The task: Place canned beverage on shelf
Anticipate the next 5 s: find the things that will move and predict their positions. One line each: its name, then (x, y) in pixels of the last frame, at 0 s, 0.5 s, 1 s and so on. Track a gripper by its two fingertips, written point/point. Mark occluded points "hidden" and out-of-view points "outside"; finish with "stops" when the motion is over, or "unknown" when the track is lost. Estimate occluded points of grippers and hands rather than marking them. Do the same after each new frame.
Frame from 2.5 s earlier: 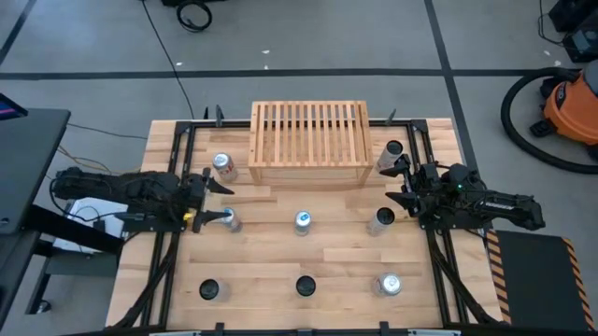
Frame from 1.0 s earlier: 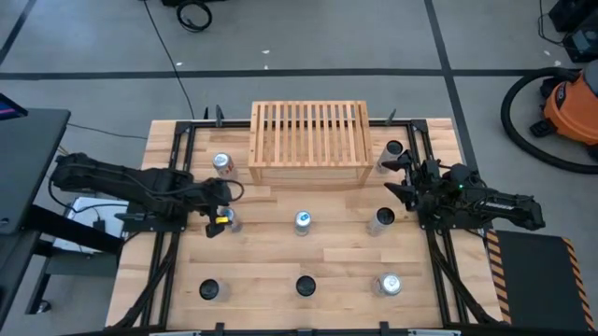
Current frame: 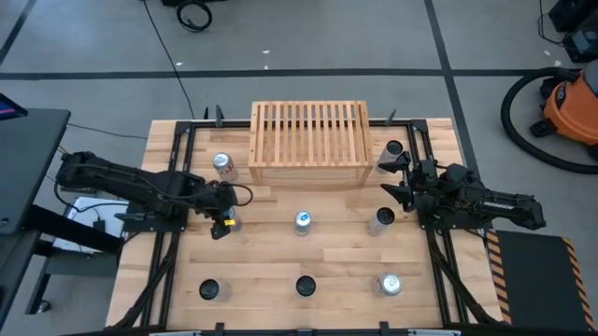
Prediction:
slim silver and blue can: (230, 219) (246, 191) (254, 145) (262, 116) (264, 109) (265, 111) stops
robot's left gripper: (230, 210)/(233, 223) (244, 179)/(248, 194) (249, 133)/(254, 147) (258, 106)/(263, 121) (261, 100)/(265, 113) (262, 101)/(267, 113) (262, 101)/(266, 113) (261, 101)/(266, 114) (261, 100)/(266, 114) (264, 96)/(269, 111) (263, 93)/(268, 108)

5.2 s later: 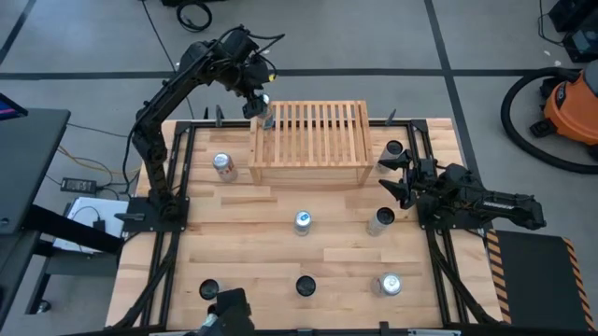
robot's left gripper: (262, 90)/(266, 106) (269, 85)/(273, 103) (280, 118)/(279, 138) (280, 132)/(279, 152) stops
robot's right gripper: (379, 179)/(378, 161) (388, 164)/(391, 145) (398, 153)/(405, 135) (395, 161)/(403, 141) (399, 157)/(410, 139) (390, 167)/(396, 149) (391, 156)/(399, 139) stops

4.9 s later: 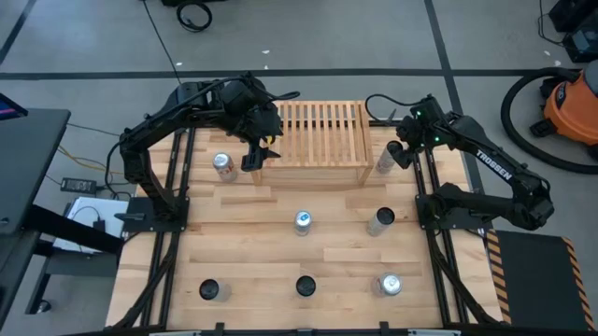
pale pink can with black top: (389, 157) (389, 157) (390, 156) (390, 156) (397, 147) (402, 127) (391, 109) (360, 105) (335, 108) (313, 108) (303, 110)
robot's left gripper: (282, 136)/(280, 156) (282, 136)/(280, 156) (282, 136)/(280, 156) (282, 135)/(280, 155) (277, 123)/(277, 143) stops
robot's right gripper: (390, 155)/(400, 142) (389, 157)/(399, 144) (389, 156)/(400, 144) (389, 156)/(398, 147) (396, 146)/(406, 137) (403, 125)/(414, 116) (390, 109)/(401, 99) (360, 106)/(369, 94) (335, 110)/(343, 97) (315, 109)/(321, 95) (305, 113)/(311, 99)

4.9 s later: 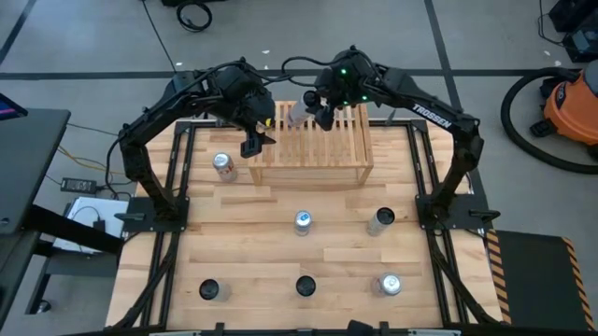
robot's right gripper: (306, 111)/(312, 97) (302, 116)/(308, 102) (305, 115)/(310, 101) (303, 116)/(309, 101) (301, 113)/(307, 98) (297, 114)/(303, 98) (297, 110)/(303, 94) (296, 112)/(302, 96) (295, 111)/(302, 94) (294, 107)/(300, 90) (298, 101)/(305, 83)

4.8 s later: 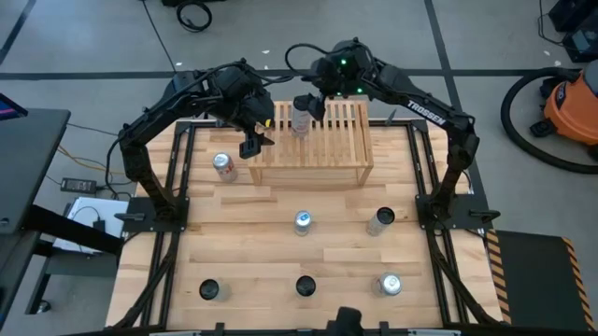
robot's right gripper: (295, 99)/(302, 81) (311, 117)/(316, 99) (309, 118)/(314, 101) (302, 116)/(307, 98) (296, 115)/(302, 98) (291, 115)/(296, 98) stops

